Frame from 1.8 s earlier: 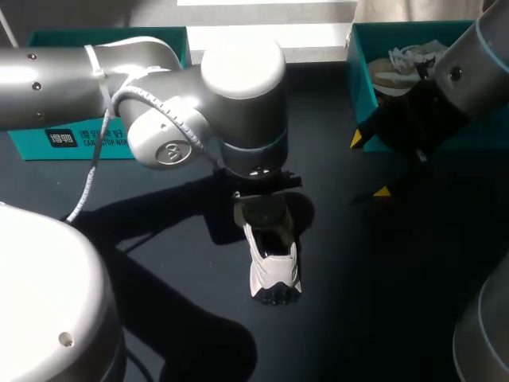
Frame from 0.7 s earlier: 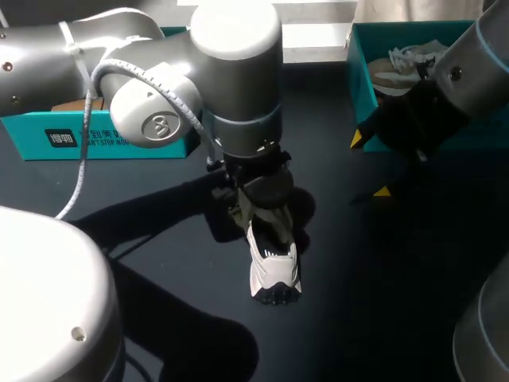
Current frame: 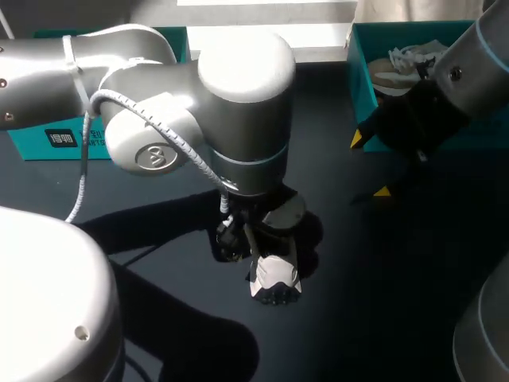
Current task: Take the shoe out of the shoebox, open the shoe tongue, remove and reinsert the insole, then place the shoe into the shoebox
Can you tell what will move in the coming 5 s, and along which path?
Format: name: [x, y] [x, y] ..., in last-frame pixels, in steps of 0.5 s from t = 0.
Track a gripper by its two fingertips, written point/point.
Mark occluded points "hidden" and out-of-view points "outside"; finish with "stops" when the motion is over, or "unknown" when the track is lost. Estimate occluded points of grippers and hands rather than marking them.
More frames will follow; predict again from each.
white sneaker with black logo: [267, 236] [267, 236] [267, 236] [267, 236] [266, 235] [265, 234] [244, 197] [226, 154] [216, 132] [179, 103] [120, 74]
robot's left gripper: [263, 222]/[237, 259] [253, 226]/[250, 269] [270, 248]/[272, 293] [280, 266]/[282, 306] [280, 283]/[282, 304] [275, 291]/[276, 299] [257, 263]/[258, 270] [226, 214]/[226, 221] [218, 198]/[218, 206] [168, 153]/[166, 159] [83, 121]/[80, 127]

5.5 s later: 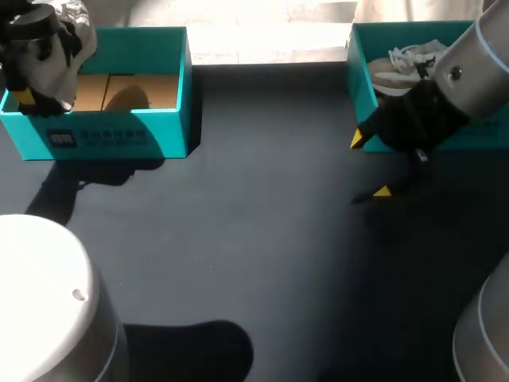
white sneaker with black logo: [57, 53] [52, 48] [33, 33] [27, 29] [32, 30] [46, 36] [57, 46] [66, 58] [74, 65] [82, 70] [90, 76]
robot's left gripper: [35, 101]/[31, 106] [26, 98]/[22, 103] [3, 79]/outside outside outside outside outside outside outside [15, 62]/[7, 61] [26, 79]/[18, 78]

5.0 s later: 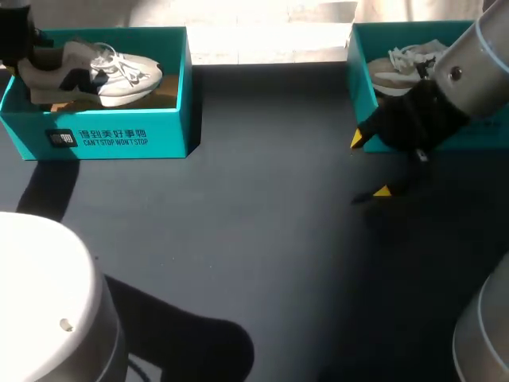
white sneaker with black logo: [90, 76] [97, 92] [102, 105] stops
robot's left gripper: [26, 79]/[18, 78] [35, 101]/[27, 100] [41, 119]/[34, 118] [42, 128]/[34, 127] [54, 126]/[28, 121] [54, 118]/[22, 113] [46, 97]/[13, 95] [30, 83]/outside stops
robot's right gripper: [376, 195]/[356, 153] [376, 195]/[356, 153] [376, 195]/[356, 153] [376, 195]/[356, 153] [376, 195]/[356, 153] [376, 195]/[356, 153] [376, 195]/[356, 153] [376, 195]/[356, 153] [376, 195]/[356, 153] [376, 195]/[356, 153] [395, 157]/[387, 116]

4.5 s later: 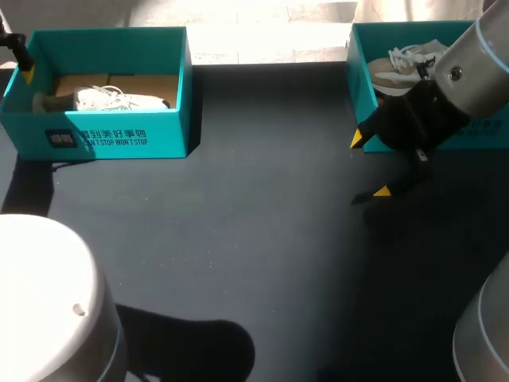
robot's right gripper: [376, 195]/[356, 153] [395, 157]/[387, 116] [393, 116]/[403, 80] [402, 113]/[420, 82] [416, 98]/[450, 79] [428, 80]/[471, 76] [429, 61]/[471, 70] [440, 38]/[481, 46] [462, 39]/[503, 41] [456, 47]/[496, 48] [466, 51]/[495, 51]

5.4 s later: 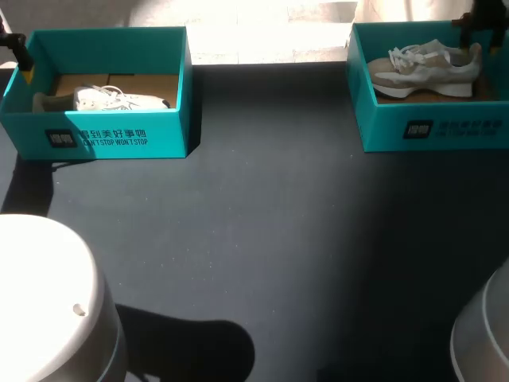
white and pink sneaker: [425, 72] [425, 72] [425, 70] [430, 48] [435, 23] [433, 16] [425, 36] [393, 63] [360, 91] [325, 119] [285, 149]
robot's right gripper: [467, 58]/[487, 57] [462, 70]/[491, 67] [471, 75]/[481, 74] [484, 61]/[489, 60] [498, 28]/[504, 28] [505, 13]/outside [498, 33]/[505, 31] [473, 68]/[481, 67] [470, 71]/[478, 70] [400, 142]/[409, 141] [382, 147]/[390, 145]

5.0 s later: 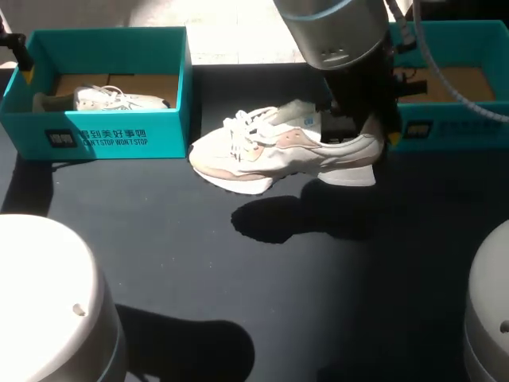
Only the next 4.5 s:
white and pink sneaker: [285, 149] [271, 180] [256, 212] [241, 244] [232, 252] stops
robot's right gripper: [382, 147]/[390, 145] [348, 197]/[355, 196] [330, 225]/[337, 224] [319, 235]/[325, 234] [304, 247]/[310, 246] [287, 247]/[320, 240] [280, 220]/[326, 214] [303, 212]/[350, 194] [320, 221]/[354, 185] [308, 212]/[333, 171]

